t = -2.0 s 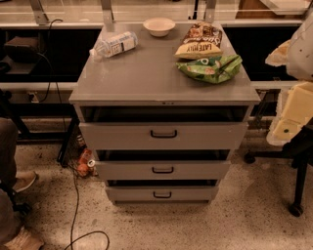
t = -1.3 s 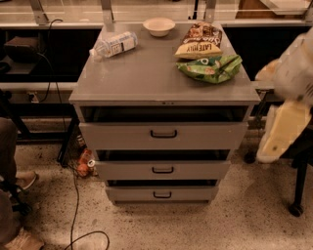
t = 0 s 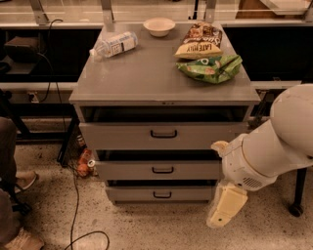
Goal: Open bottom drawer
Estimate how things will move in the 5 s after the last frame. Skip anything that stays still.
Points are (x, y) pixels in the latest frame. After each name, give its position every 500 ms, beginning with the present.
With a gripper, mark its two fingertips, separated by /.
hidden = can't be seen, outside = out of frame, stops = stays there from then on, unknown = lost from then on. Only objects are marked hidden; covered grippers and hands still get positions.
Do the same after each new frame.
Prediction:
robot gripper with yellow fingers: (212, 146)/(211, 225) (202, 171)/(201, 243) (187, 200)/(187, 248) (181, 206)/(178, 248) (181, 207)/(176, 248) (183, 206)/(176, 248) (188, 205)/(179, 248) (190, 205)/(181, 248) (189, 207)/(179, 248) (189, 199)/(179, 240) (188, 192)/(179, 231)

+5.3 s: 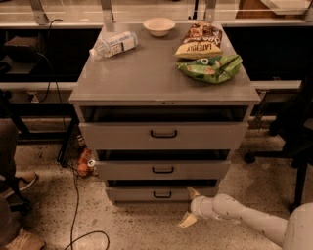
gray drawer with black handle: (162, 191) (162, 191) (162, 191) (162, 191) (162, 191) (162, 191) (162, 192) (162, 198) (161, 200) stops
robot gripper with yellow fingers: (188, 187)/(179, 226) (187, 187)/(179, 225) (187, 184)/(180, 222) (188, 181)/(182, 217) (192, 178)/(183, 211) (188, 181)/(183, 204) (191, 185)/(189, 196) (195, 198)/(194, 206) (198, 203)/(197, 210) (200, 204)/(199, 211) (202, 205)/(202, 213)

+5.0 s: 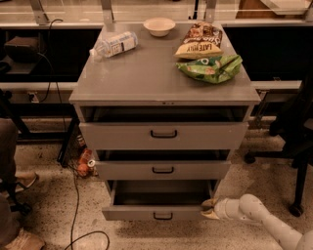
gray drawer with black handle: (161, 201) (161, 203) (161, 205) (161, 206) (161, 206) (161, 206) (161, 206) (161, 206) (161, 208) stops
robot gripper with yellow fingers: (202, 205)/(202, 213) (203, 208)/(202, 217) (204, 212)/(203, 221) (204, 214)/(203, 223) (204, 214)/(203, 223) (204, 212)/(200, 235) (203, 208)/(199, 243) (202, 207)/(199, 245) (201, 213)/(199, 239) (200, 220)/(199, 233) (200, 223)/(199, 232)

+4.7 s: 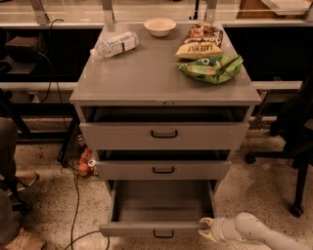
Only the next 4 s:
gray drawer with black handle: (161, 209) (161, 210) (161, 211) (161, 211) (161, 213) (161, 216) stops
robot gripper with yellow fingers: (200, 222)/(199, 231) (200, 223)/(199, 233) (200, 225)/(199, 234) (200, 225)/(199, 234) (201, 227)/(200, 237) (202, 232)/(200, 243) (202, 232)/(200, 243) (204, 228)/(201, 248) (211, 219)/(206, 248)

